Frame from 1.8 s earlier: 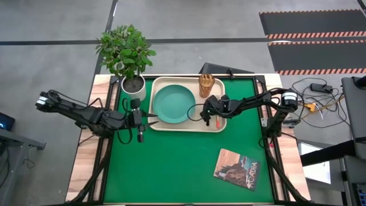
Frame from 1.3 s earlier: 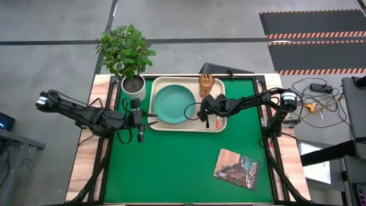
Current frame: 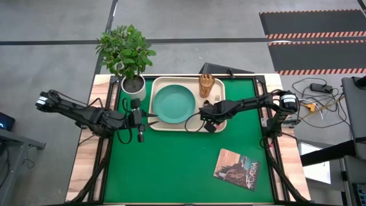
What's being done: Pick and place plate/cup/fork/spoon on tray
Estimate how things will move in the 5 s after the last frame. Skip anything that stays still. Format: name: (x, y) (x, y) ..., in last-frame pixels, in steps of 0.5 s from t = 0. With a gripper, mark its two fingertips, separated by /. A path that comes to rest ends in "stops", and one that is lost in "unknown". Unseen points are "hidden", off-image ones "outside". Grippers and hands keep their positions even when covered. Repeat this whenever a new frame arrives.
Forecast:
robot's right gripper: (216, 119)/(216, 119) (216, 112)/(216, 112) (217, 106)/(217, 106) (216, 108)/(216, 108) (216, 107)/(216, 107) (209, 121)/(209, 121) (206, 125)/(206, 125) (212, 118)/(212, 118) (210, 109)/(210, 109) (207, 105)/(207, 105) (210, 104)/(210, 104)

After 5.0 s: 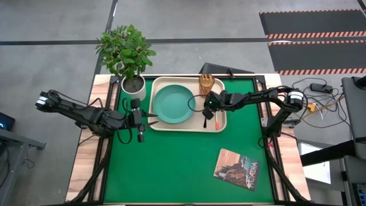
robot's right gripper: (210, 104)/(210, 104) (211, 103)/(211, 103) (210, 103)/(210, 103) (210, 103)/(210, 103) (210, 103)/(210, 103) (211, 102)/(211, 102) (218, 105)/(218, 105) (216, 107)/(216, 107) (214, 107)/(214, 107) (215, 107)/(215, 107) (217, 111)/(217, 111)

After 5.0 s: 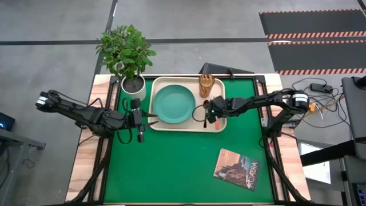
robot's left gripper: (157, 116)/(158, 121) (157, 116)/(158, 121) (157, 116)/(158, 121) (157, 116)/(158, 121) (158, 117)/(158, 122) (170, 133)/(170, 133) (185, 137)/(185, 137) (188, 133)/(188, 133) stops
robot's right gripper: (217, 111)/(217, 111) (215, 113)/(215, 113) (215, 116)/(215, 116) (215, 117)/(215, 117) (216, 123)/(216, 123) (214, 128)/(214, 128) (215, 126)/(215, 126) (217, 122)/(217, 122) (217, 123)/(217, 123) (216, 124)/(216, 124) (212, 124)/(212, 124)

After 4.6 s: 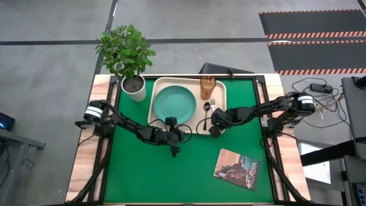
robot's left gripper: (185, 133)/(185, 133) (185, 133)/(185, 133) (185, 135)/(185, 135) (166, 130)/(166, 130) (154, 122)/(154, 122) (154, 122)/(154, 122) (154, 123)/(154, 123) (148, 121)/(148, 121) stops
robot's right gripper: (216, 124)/(216, 124) (213, 123)/(213, 123) (212, 124)/(212, 124) (216, 125)/(216, 125) (222, 136)/(222, 136) (223, 128)/(223, 128) (223, 128)/(223, 128) (222, 125)/(222, 125) (226, 121)/(226, 121) (232, 120)/(232, 120) (231, 121)/(231, 121)

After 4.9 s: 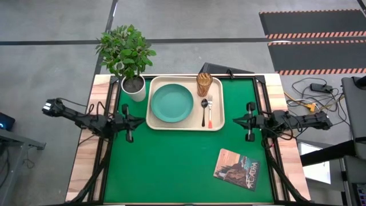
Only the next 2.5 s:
robot's left gripper: (145, 120)/(145, 120) (147, 122)/(147, 122) (149, 125)/(149, 125) (151, 126)/(151, 126) (151, 128)/(151, 128) (152, 129)/(152, 129)

